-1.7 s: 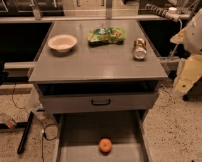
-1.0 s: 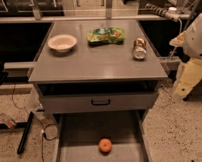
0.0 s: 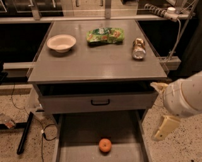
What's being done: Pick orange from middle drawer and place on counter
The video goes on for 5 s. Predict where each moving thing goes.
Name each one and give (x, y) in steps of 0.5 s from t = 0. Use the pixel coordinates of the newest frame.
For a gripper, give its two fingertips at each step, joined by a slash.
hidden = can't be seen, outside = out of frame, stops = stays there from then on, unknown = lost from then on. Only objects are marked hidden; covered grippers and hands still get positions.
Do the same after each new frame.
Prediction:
robot gripper: (151, 84)/(155, 140) (149, 87)/(149, 139) (148, 88)/(147, 139) (141, 96)/(138, 144) (136, 106)/(134, 150) (134, 114)/(131, 156) (132, 120)/(130, 159) (131, 120)/(128, 158) (126, 123)/(124, 159) (121, 126)/(119, 160) (117, 128)/(115, 161)

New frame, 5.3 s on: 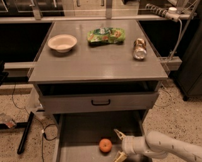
robot gripper: (114, 129)/(113, 161) (113, 130)/(110, 161) (112, 129)/(107, 161) (111, 126)/(106, 160) (110, 125)/(106, 160) (110, 126)/(106, 161) (111, 128)/(107, 161) (110, 131)/(106, 160) (107, 137)/(104, 154) stops

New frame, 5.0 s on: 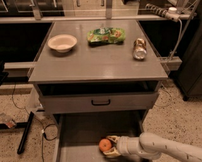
orange: (105, 145) (106, 146) (110, 143) (116, 138) (123, 128) (131, 119) (130, 105) (120, 85) (109, 66) (107, 55) (106, 51)
robot gripper: (106, 137)/(104, 153) (107, 137)/(104, 153) (111, 135)/(108, 152) (117, 128)/(114, 147) (124, 118)/(122, 138) (131, 108)/(130, 130) (130, 94)/(129, 116) (120, 74)/(120, 96) (108, 54)/(110, 76) (108, 44)/(106, 64) (108, 41)/(103, 58)

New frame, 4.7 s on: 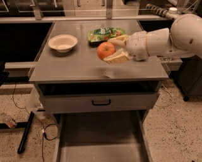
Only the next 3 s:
robot gripper: (108, 41)/(104, 59) (108, 40)/(103, 57) (108, 40)/(101, 54) (108, 41)/(101, 55) (108, 41)/(101, 55) (110, 39)/(101, 58) (116, 34)/(101, 66)

